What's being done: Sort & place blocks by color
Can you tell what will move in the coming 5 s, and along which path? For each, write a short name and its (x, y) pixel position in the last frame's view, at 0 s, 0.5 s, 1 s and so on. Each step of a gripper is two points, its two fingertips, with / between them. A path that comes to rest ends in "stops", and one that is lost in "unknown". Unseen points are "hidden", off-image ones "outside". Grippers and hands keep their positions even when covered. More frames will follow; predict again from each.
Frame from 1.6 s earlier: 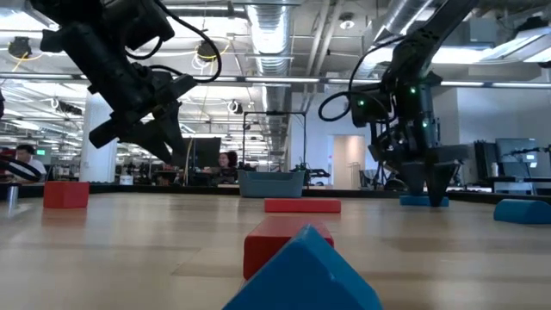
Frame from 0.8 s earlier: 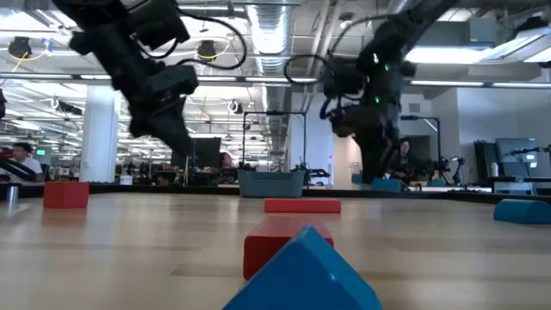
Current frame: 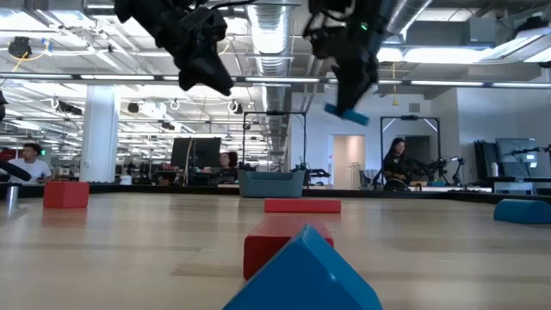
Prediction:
blue flat rectangular block: (346, 115) hidden hidden hidden hidden hidden (200, 36) (103, 56) (7, 77) hidden hidden
robot's left gripper: (227, 94)/(230, 88) (197, 89)/(200, 85) (241, 34)/(241, 23) outside outside (261, 1)/outside (200, 64)/(200, 60) (133, 92)/(133, 87) outside outside outside
robot's right gripper: (339, 116)/(342, 117) (306, 107)/(311, 113) (260, 8)/(263, 17) outside outside outside (272, 40)/(280, 52) (268, 48)/(273, 58) (310, 22)/(313, 30) (312, 46)/(317, 54) (265, 9)/(268, 22)

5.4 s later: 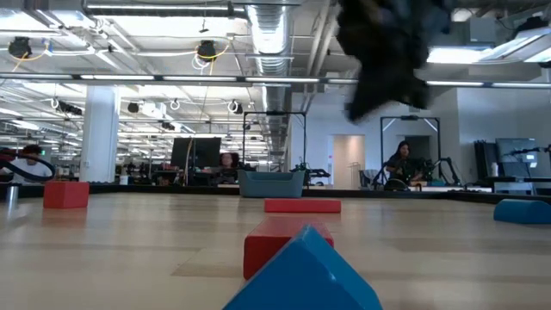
blue half-round block: (524, 212) (524, 212) (524, 212) (530, 213) (364, 120) hidden hidden hidden hidden hidden hidden
robot's left gripper: outside (78, 69)/(75, 51) (116, 69)/(117, 54) (124, 72)/(128, 58) (164, 72)/(175, 57) outside outside outside outside outside outside
robot's right gripper: (350, 115)/(354, 121) (520, 177)/(502, 173) outside/(506, 197) outside/(508, 219) (358, 118)/(356, 129) outside outside outside outside outside outside

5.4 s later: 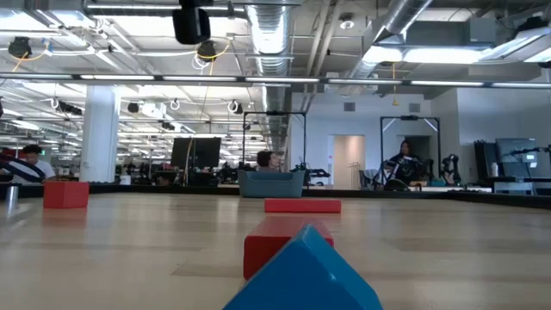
robot's left gripper: outside (214, 20)/outside (32, 45)/(17, 6) outside outside outside outside outside outside (32, 96)/outside (21, 108)/outside
robot's right gripper: outside outside outside/(319, 15) (278, 63)/(299, 96) (260, 58)/(282, 92) (236, 21)/(258, 67) (244, 37)/(264, 82) (268, 102)/(255, 146) (439, 149)/(279, 128) (399, 156)/(232, 133) outside/(284, 280)

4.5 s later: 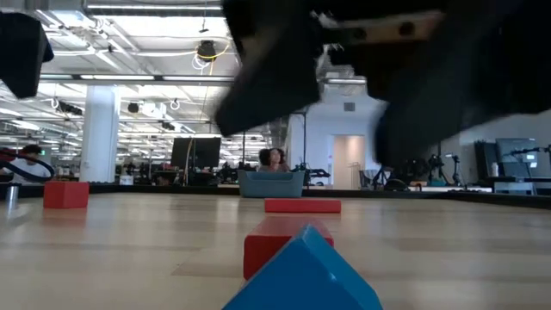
blue triangular block: (305, 279) (305, 279) (380, 273) (380, 273) (380, 273) (380, 273) (380, 273) (368, 276) (254, 249) (250, 246) (253, 242)
red rectangular block: (288, 244) (294, 244) (416, 224) (420, 222) stops
robot's left gripper: (32, 96)/outside (21, 108)/outside (46, 107)/(17, 62) (55, 105)/(31, 63) (55, 105)/(28, 61) (74, 111)/(51, 73) (60, 114)/(33, 75) (87, 114)/(66, 81) (73, 114)/(55, 78) (81, 114)/(60, 81) (77, 113)/(61, 75)
robot's right gripper: (399, 156)/(232, 133) outside/(284, 280) (444, 248)/(360, 234) (445, 217)/(337, 214) outside/(490, 280) (283, 160)/(249, 163) (291, 74)/(273, 111) outside/(333, 266) (298, 245)/(279, 217) (268, 161)/(254, 164) (270, 280)/(243, 247)

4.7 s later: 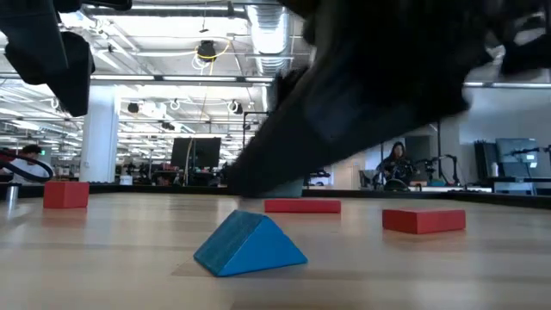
blue triangular block: (249, 245) (255, 239) (262, 233) (267, 228) (267, 228) (267, 228) (274, 225) (293, 194) (309, 118) (313, 46) hidden
robot's left gripper: (84, 114)/(65, 80) (78, 113)/(64, 75) (78, 113)/(68, 75) (73, 115)/(63, 78) (77, 115)/(61, 79) (74, 121)/(51, 92) (88, 137)/(59, 122) (120, 142)/(99, 133) (167, 125)/(158, 100) (274, 37)/outside (300, 19)/outside
robot's right gripper: (245, 197)/(234, 190) (268, 287)/(245, 257) (274, 272)/(254, 249) (255, 175)/(253, 178) (259, 184)/(264, 185) (224, 194)/(256, 208) (254, 240)/(291, 238) (272, 232)/(284, 231) (298, 109)/(305, 114) (296, 35)/(299, 38) outside

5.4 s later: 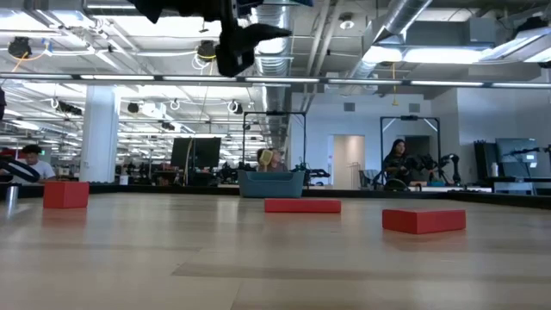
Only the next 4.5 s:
blue triangular block: (298, 0) (299, 1) (300, 3) hidden hidden (242, 65) (192, 49) (44, 53) hidden hidden
robot's left gripper: (288, 33)/outside (302, 19)/outside (302, 28)/outside (292, 13)/outside (298, 7)/outside (295, 6)/outside (210, 67)/(214, 60) (54, 80)/(55, 73) outside outside
robot's right gripper: outside outside/(293, 1) (287, 5)/(293, 4) outside outside outside (302, 22)/(319, 39) (248, 10)/(267, 38) (249, 61)/(262, 80) (385, 176)/(392, 174)

